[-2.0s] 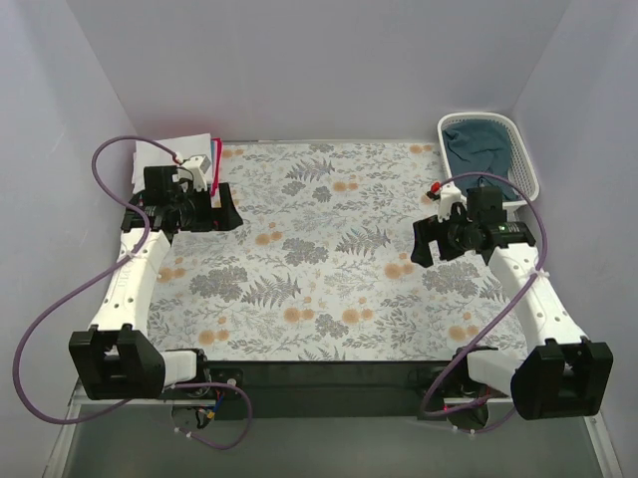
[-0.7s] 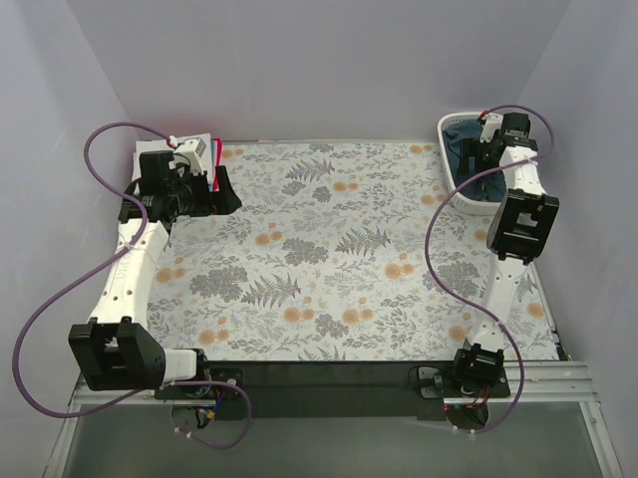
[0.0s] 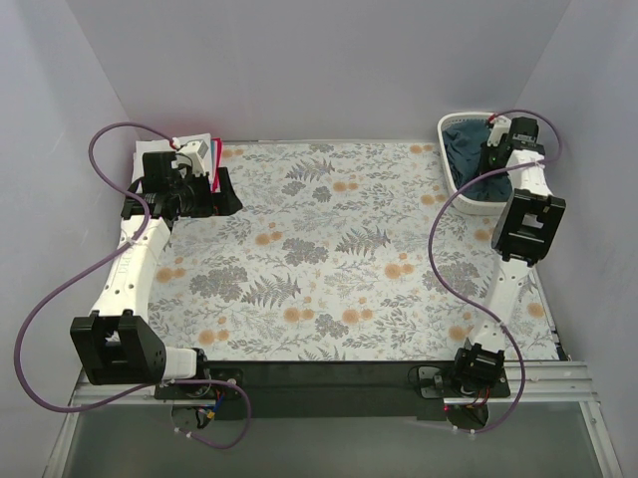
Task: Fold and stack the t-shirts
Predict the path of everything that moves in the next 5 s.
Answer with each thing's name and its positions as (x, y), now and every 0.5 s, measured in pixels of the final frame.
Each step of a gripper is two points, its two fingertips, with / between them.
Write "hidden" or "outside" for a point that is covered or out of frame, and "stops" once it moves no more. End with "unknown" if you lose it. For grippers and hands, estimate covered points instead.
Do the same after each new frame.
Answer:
dark blue-grey t-shirt: (480, 159) (488, 146) (494, 103) (402, 213) (373, 251) (365, 255) (346, 249) (326, 237) (319, 247) (318, 249) (324, 251)
robot's left gripper: (211, 207)/(242, 204) (211, 205)/(243, 202) (208, 197)/(241, 194) (207, 196)/(240, 195) (240, 222)/(261, 235) (295, 280)/(307, 303) (257, 259)/(259, 260) (226, 191)/(228, 192) (222, 192)/(241, 198) (232, 248)/(247, 251) (251, 253)/(256, 255)
robot's right gripper: (479, 176)/(479, 176) (519, 89)/(519, 89) (546, 8)/(546, 8) (450, 79)/(470, 62) (403, 197)/(427, 180) (432, 269)/(453, 260) (444, 277)/(444, 277) (462, 235)/(462, 235) (453, 281)/(453, 281) (454, 263)/(454, 263) (457, 242)/(457, 242)

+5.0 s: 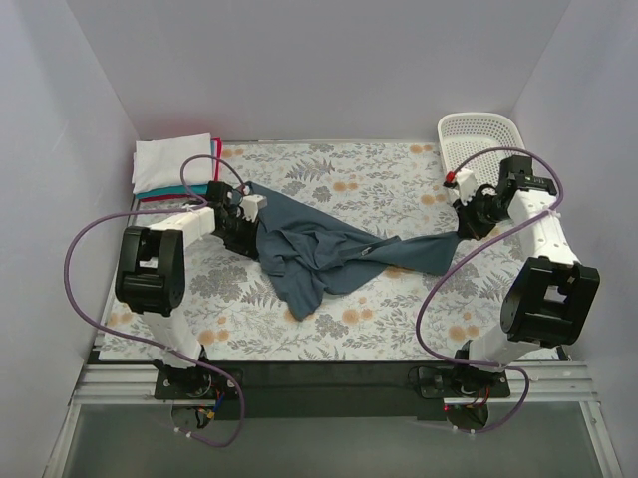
dark blue-grey t-shirt: (324, 251) (334, 250) (326, 266) (321, 274) (321, 274) (321, 270) (324, 225) (312, 187) (292, 158) (288, 157) (331, 226)
robot's left gripper: (256, 256)/(257, 256) (288, 246)/(289, 247) (281, 345)/(279, 352) (276, 269)/(285, 281) (301, 343)/(301, 366) (308, 338)/(308, 346) (279, 199)/(281, 201) (205, 125)/(208, 126) (165, 97)/(168, 98) (98, 45)/(102, 45) (258, 240)/(259, 243)
robot's right gripper: (459, 235)/(459, 235) (463, 214)/(463, 214) (465, 222)/(465, 222) (463, 220)/(463, 220) (464, 218)/(464, 218) (464, 221)/(464, 221) (467, 219)/(467, 219) (478, 189)/(478, 189) (491, 136)/(491, 136) (478, 73)/(478, 73) (445, 129)/(445, 129)

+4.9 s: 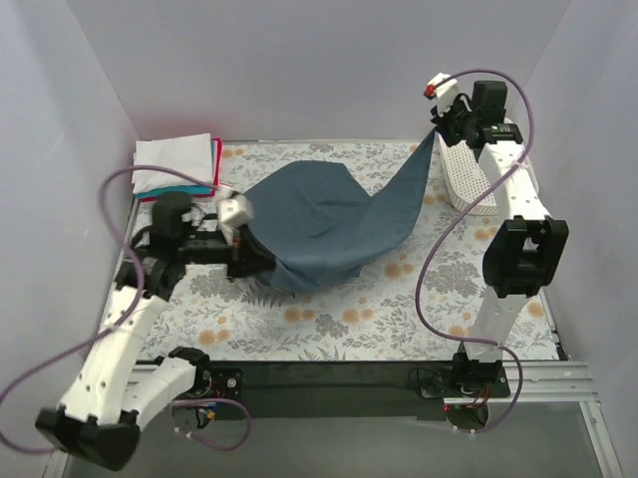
dark blue-grey t-shirt: (332, 222) (328, 245) (317, 248) (317, 245) (318, 228) (319, 221) (319, 221) (325, 222) stops
robot's left gripper: (282, 262)/(282, 264) (327, 266)/(334, 283) (234, 224)/(249, 228) (216, 245)/(225, 249) (218, 253)/(231, 257) (213, 247)/(230, 252) (209, 245)/(227, 250) (212, 252)/(217, 253) (208, 264)/(210, 264) (214, 259)/(223, 260) (221, 260)/(232, 261)
robot's right gripper: (436, 128)/(436, 128) (401, 168)/(418, 146) (383, 255)/(391, 238) (382, 273)/(388, 261) (387, 212)/(399, 198) (397, 283)/(409, 270) (386, 297)/(398, 289) (407, 283)/(407, 283) (430, 246)/(430, 246) (367, 237)/(378, 226) (396, 230)/(407, 227)

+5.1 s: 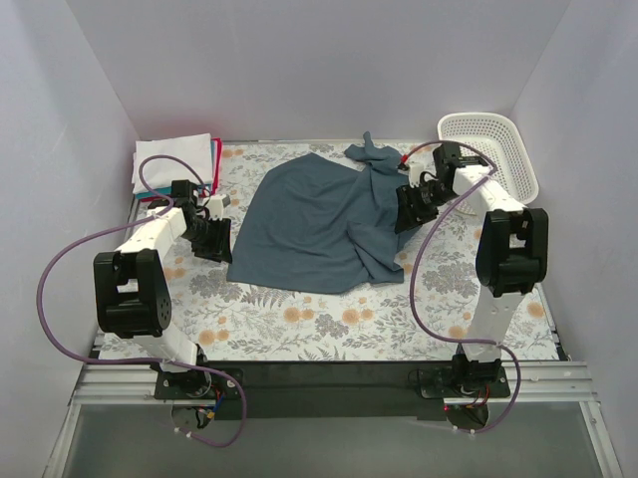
dark blue-grey t-shirt: (325, 221) (325, 221) (325, 221) (325, 221) (325, 221) (329, 221) (333, 221) (334, 213) (327, 201) (319, 218) (319, 128)
robot's left gripper: (221, 260)/(232, 261) (222, 259)/(233, 260) (222, 259)/(233, 259) (221, 261)/(234, 262) (222, 270)/(236, 269) (224, 279)/(237, 281) (233, 278)/(235, 278) (197, 235)/(200, 235) (147, 141)/(150, 142) (161, 125)/(163, 125) (171, 28)/(173, 28)
robot's right gripper: (395, 231)/(406, 228) (390, 237)/(400, 236) (386, 237)/(394, 236) (386, 237)/(393, 237) (390, 240)/(390, 240) (407, 229)/(407, 229) (431, 231)/(431, 231) (468, 224)/(468, 224) (540, 127)/(540, 127) (534, 98)/(534, 98) (523, 8)/(523, 8)

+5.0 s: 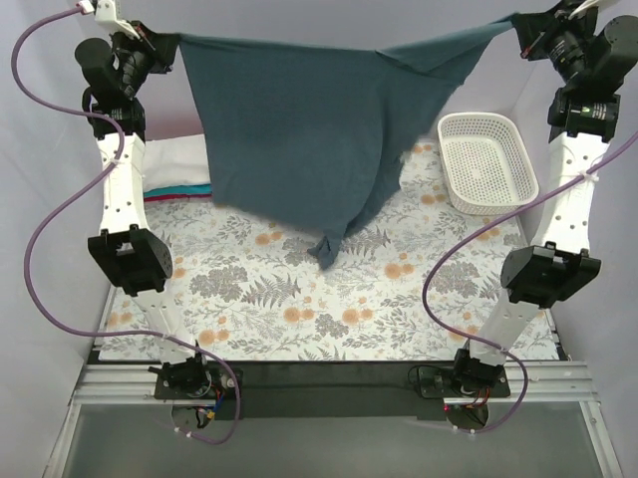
dark blue-grey t-shirt: (319, 126) (373, 78) (354, 143) (333, 209) (328, 232) (328, 232) (328, 232) (328, 232) (332, 239) (337, 248) (337, 248)
robot's left gripper: (174, 34)/(176, 34) (153, 28)/(156, 28) (220, 203)/(222, 203) (215, 236)/(216, 237) (207, 288)/(216, 298) (264, 266)/(269, 276) (370, 308)/(369, 324) (393, 309)/(393, 326) (393, 322)/(393, 324) (364, 354)/(362, 362) (299, 262)/(302, 271)
robot's right gripper: (520, 12)/(520, 12) outside (460, 169)/(460, 169) (459, 227)/(459, 227) (452, 298)/(462, 273) (430, 262)/(433, 258) (427, 259)/(429, 258) (429, 262)/(431, 262) (433, 265)/(434, 264) (444, 298)/(446, 297) (434, 247)/(437, 246)

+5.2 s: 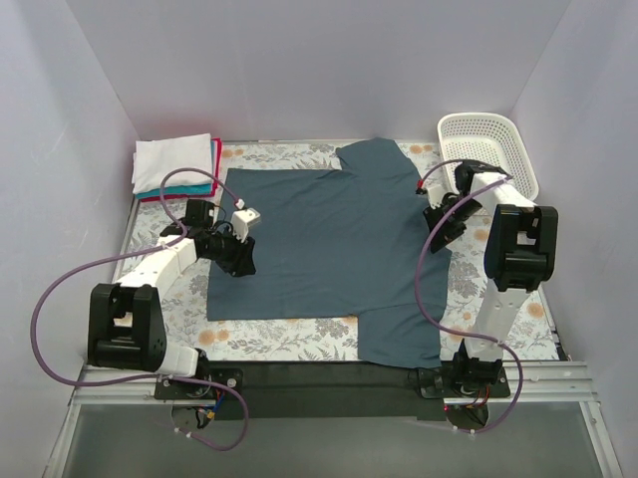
dark blue-grey t-shirt: (337, 248) (337, 248) (337, 231) stops
robot's left gripper: (250, 265)/(256, 271) (243, 274)/(250, 279) (239, 250)/(247, 253) (230, 247)/(238, 252) (228, 268)/(237, 273) (224, 276)/(233, 282) (223, 278)/(233, 284) (223, 279)/(233, 286) (222, 279)/(233, 286) (222, 278)/(231, 289) (219, 285)/(224, 295)
robot's right gripper: (432, 251)/(435, 250) (435, 254)/(438, 253) (430, 225)/(434, 222) (435, 248)/(442, 238) (429, 283)/(435, 274) (429, 283)/(435, 267) (428, 328)/(429, 309) (425, 341)/(424, 320) (426, 335)/(425, 326) (425, 328)/(425, 328) (419, 318)/(419, 318)

